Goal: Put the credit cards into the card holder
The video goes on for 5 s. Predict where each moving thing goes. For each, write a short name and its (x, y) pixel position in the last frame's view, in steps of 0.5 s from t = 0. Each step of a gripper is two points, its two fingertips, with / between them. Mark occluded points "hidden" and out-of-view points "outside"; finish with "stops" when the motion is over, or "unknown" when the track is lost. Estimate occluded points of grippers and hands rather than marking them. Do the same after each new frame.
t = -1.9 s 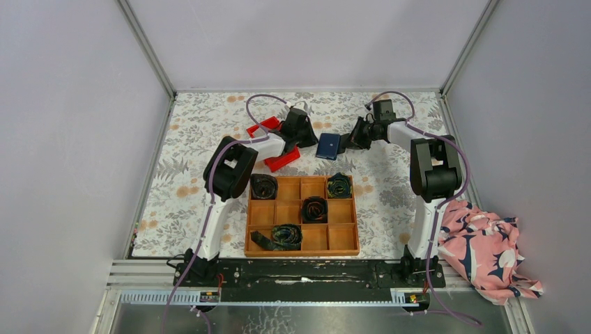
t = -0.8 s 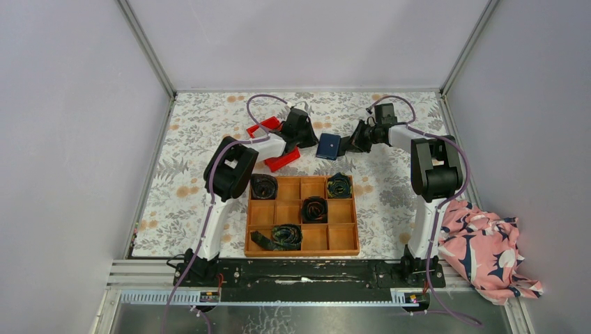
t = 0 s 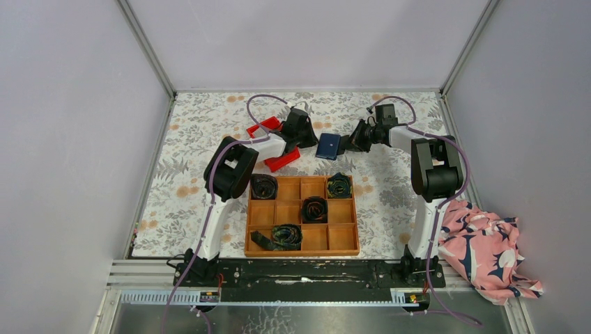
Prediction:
blue card holder: (329, 147) (329, 147) (330, 147) (330, 147) (330, 147) (332, 147) (333, 146) (336, 144) (339, 143) stops
robot's left gripper: (316, 141)/(316, 141) (317, 141)/(317, 141) (319, 142)/(319, 142) (319, 142)/(319, 142) (319, 142)/(319, 142) (319, 142)/(319, 142) (319, 144)/(319, 144) (322, 147)/(322, 147) (326, 149)/(326, 149) (326, 150)/(326, 150) (319, 148)/(321, 148)

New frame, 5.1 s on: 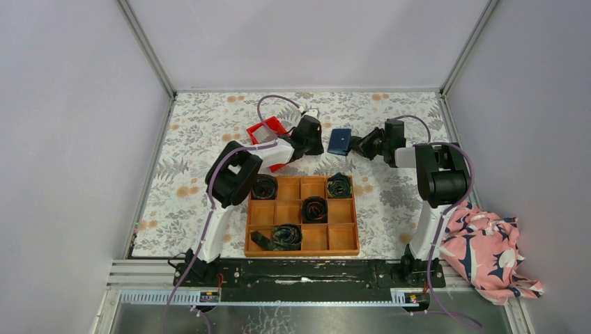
blue card holder: (340, 141) (338, 140) (337, 139) (335, 137) (333, 136) (333, 134) (328, 135) (324, 136) stops
black credit card: (353, 143) (351, 139) (345, 133) (336, 132) (332, 135) (329, 134) (328, 134) (328, 134) (327, 134) (327, 132) (329, 118)
robot's left gripper: (318, 148)/(320, 148) (318, 145)/(320, 145) (324, 145)/(324, 145) (322, 144)/(322, 144) (315, 142)/(317, 142) (301, 144)/(307, 144) (303, 131)/(312, 130) (308, 130)/(317, 129) (316, 131)/(322, 128) (316, 134)/(320, 132) (315, 138)/(318, 136)
robot's right gripper: (350, 146)/(350, 146) (348, 143)/(348, 143) (345, 135)/(345, 135) (334, 133)/(334, 133) (328, 139)/(328, 139) (329, 137)/(329, 137) (330, 136)/(330, 136) (330, 137)/(330, 137) (328, 137)/(328, 137) (328, 136)/(328, 136) (330, 120)/(330, 120)

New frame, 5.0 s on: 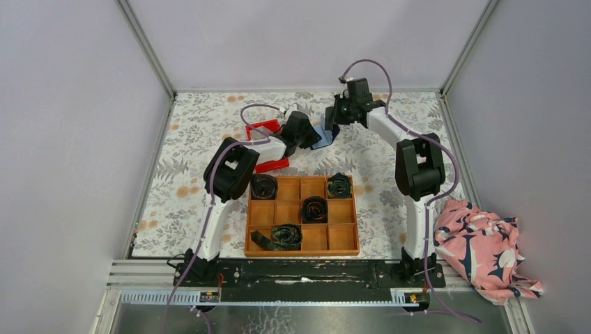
black credit card: (329, 118) (338, 121) (339, 122) (337, 122) (331, 119) (327, 119) (326, 125) (324, 131) (323, 135) stops
robot's left gripper: (315, 138)/(318, 136) (313, 137)/(316, 135) (312, 137)/(315, 135) (307, 135)/(311, 133) (305, 134)/(309, 133) stops
robot's right gripper: (330, 121)/(330, 121) (338, 123)/(338, 123) (339, 125)/(339, 125) (337, 125)/(337, 125) (331, 122)/(331, 122) (327, 125)/(327, 125) (325, 132)/(325, 132) (324, 134)/(324, 134) (323, 137)/(323, 137) stops

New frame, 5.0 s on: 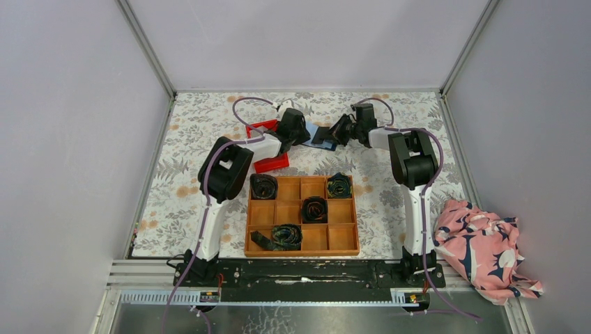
black credit card: (321, 136) (321, 136) (321, 136) (320, 136) (318, 135) (317, 135) (314, 136) (312, 137) (310, 139) stops
robot's left gripper: (301, 135)/(306, 133) (295, 133)/(303, 130) (290, 128)/(297, 125) (294, 130)/(297, 129) stops
robot's right gripper: (320, 138)/(320, 138) (319, 138)/(319, 138) (319, 138)/(319, 138) (319, 138)/(319, 138) (316, 138)/(316, 138) (316, 138)/(316, 138) (309, 139)/(309, 139) (307, 139)/(309, 141) (305, 138)/(310, 143) (308, 141)/(315, 145) (313, 148)/(313, 148)

